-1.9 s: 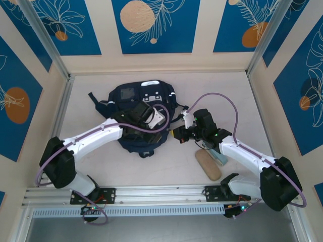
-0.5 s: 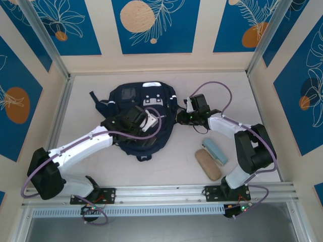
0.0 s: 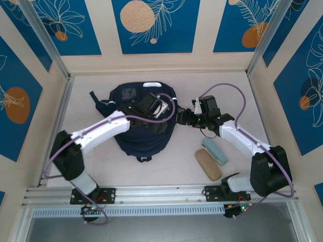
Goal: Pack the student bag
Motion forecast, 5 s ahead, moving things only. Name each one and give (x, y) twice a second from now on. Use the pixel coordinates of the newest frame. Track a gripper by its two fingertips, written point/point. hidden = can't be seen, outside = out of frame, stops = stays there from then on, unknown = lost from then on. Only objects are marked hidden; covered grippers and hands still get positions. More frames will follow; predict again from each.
navy blue backpack: (141, 118) (141, 118) (141, 118) (141, 118) (138, 119) (134, 119) stops
robot's left gripper: (151, 119)/(162, 126) (155, 121)/(165, 128) (155, 121)/(165, 130) (156, 121)/(164, 129) (152, 125)/(152, 125) (147, 123)/(147, 123) stops
robot's right gripper: (179, 118)/(191, 120) (186, 119)/(198, 123) (188, 118)/(200, 123) (189, 116)/(200, 122) (185, 112)/(196, 118) (165, 105)/(173, 107) (162, 107)/(169, 109) (165, 110)/(170, 112) (162, 108)/(169, 110) (160, 108)/(167, 111) (162, 110)/(165, 111)

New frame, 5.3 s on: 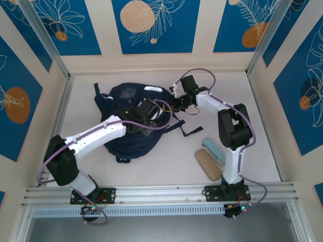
navy blue backpack: (133, 119) (133, 119) (133, 119) (137, 119) (142, 119) (148, 116) stops
robot's left gripper: (148, 124)/(148, 124) (148, 124)/(148, 124) (148, 124)/(148, 124) (155, 123)/(155, 123) (155, 115)/(164, 118) (160, 116)/(167, 122) (164, 118)/(164, 118) (163, 117)/(163, 117) (166, 116)/(166, 116) (166, 113)/(166, 113) (163, 113)/(163, 113)
robot's right gripper: (163, 109)/(164, 110) (162, 111)/(164, 111) (163, 111)/(163, 111) (167, 120)/(167, 120) (175, 119)/(175, 119) (183, 107)/(183, 107) (183, 108)/(184, 108) (182, 115)/(182, 115) (185, 116)/(186, 116) (185, 122)/(188, 127) (178, 120)/(184, 120)

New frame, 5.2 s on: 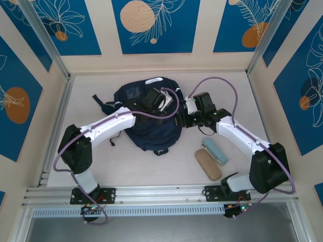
navy blue backpack: (147, 114) (147, 115) (147, 115) (147, 115) (147, 115) (147, 115) (145, 115) (143, 116) (140, 114) (138, 113) (141, 113)
robot's left gripper: (161, 113)/(161, 113) (160, 114)/(160, 114) (159, 114)/(159, 114) (159, 114)/(159, 114) (159, 114)/(159, 114) (160, 112)/(160, 112) (159, 114)/(159, 114) (154, 111)/(160, 114) (145, 129)/(153, 128) (147, 128)/(152, 127) (151, 128)/(151, 128)
robot's right gripper: (177, 121)/(182, 120) (175, 117)/(179, 115) (173, 118)/(177, 116) (173, 119)/(174, 118) (169, 124)/(169, 124) (171, 120)/(176, 120) (172, 105)/(178, 112) (158, 106)/(164, 114) (151, 108)/(153, 112) stops

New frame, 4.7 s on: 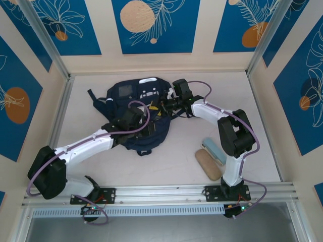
navy blue backpack: (138, 113) (143, 113) (147, 113) (149, 113) (149, 112) (151, 112) (149, 113) (146, 110) (142, 107) (139, 105) (139, 105)
brown glasses case: (208, 165) (208, 165) (208, 165) (208, 165) (208, 165) (208, 165) (208, 165) (208, 165) (208, 165) (208, 165) (202, 162)
robot's left gripper: (149, 128)/(153, 128) (150, 128)/(150, 128) (140, 131)/(140, 131) (147, 130)/(147, 130) (145, 128)/(145, 128) (132, 129)/(132, 129) (121, 119)/(121, 119) (108, 116)/(117, 115) (96, 117)/(115, 113) (99, 120)/(117, 115) (101, 121)/(118, 116)
robot's right gripper: (149, 108)/(151, 111) (152, 109)/(153, 112) (165, 107)/(166, 109) (162, 106)/(166, 114) (160, 114)/(161, 116) (163, 111)/(164, 112) (157, 106)/(158, 107) (147, 105)/(154, 111) (178, 128)/(192, 132) (195, 154)/(213, 159) (194, 160)/(211, 164)

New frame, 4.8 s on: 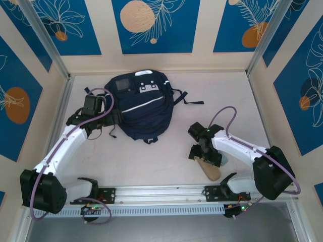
navy blue backpack: (139, 105) (139, 105) (139, 105) (139, 105) (139, 105) (139, 105) (139, 105) (139, 105) (138, 103) (141, 106) (155, 119)
brown glasses case: (207, 165) (193, 157) (188, 154) (186, 157) (185, 158) (185, 158) (185, 155) (186, 148) (187, 144) (187, 136) (177, 118)
robot's left gripper: (100, 120)/(118, 116) (102, 121)/(120, 116) (105, 122)/(122, 117) (105, 122)/(122, 118) (106, 123)/(122, 118) (106, 123)/(123, 118) (118, 114)/(134, 113) (141, 108)/(149, 115) (142, 109)/(145, 113) (147, 102)/(147, 102) (161, 100)/(161, 100)
robot's right gripper: (195, 159)/(213, 164) (182, 152)/(199, 155) (179, 152)/(197, 150) (176, 154)/(194, 153) (176, 155)/(193, 149) (174, 159)/(190, 152) (179, 155)/(188, 152) (181, 143)/(190, 143) (183, 140)/(192, 141) (184, 131)/(192, 134) (175, 112)/(181, 118)

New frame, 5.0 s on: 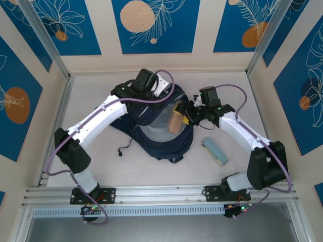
navy blue backpack: (155, 119) (155, 118) (156, 116) (157, 117) (157, 115) (157, 115) (157, 114) (157, 112) stops
brown glasses case: (177, 118) (168, 113) (159, 108) hidden hidden hidden hidden hidden hidden hidden hidden
robot's left gripper: (161, 100)/(161, 100) (163, 92)/(163, 92) (164, 91)/(164, 91) (161, 95)/(172, 99) (130, 115)/(143, 115) (127, 122)/(139, 123) (133, 121)/(143, 123) (138, 120)/(146, 123) (144, 120)/(149, 123) (145, 124)/(146, 124) (145, 124)/(145, 124)
robot's right gripper: (175, 112)/(181, 118) (162, 103)/(168, 113) (165, 110)/(171, 119) (190, 126)/(197, 134) (179, 118)/(188, 125) (168, 119)/(174, 125) (172, 115)/(172, 115) (170, 102)/(171, 102) stops

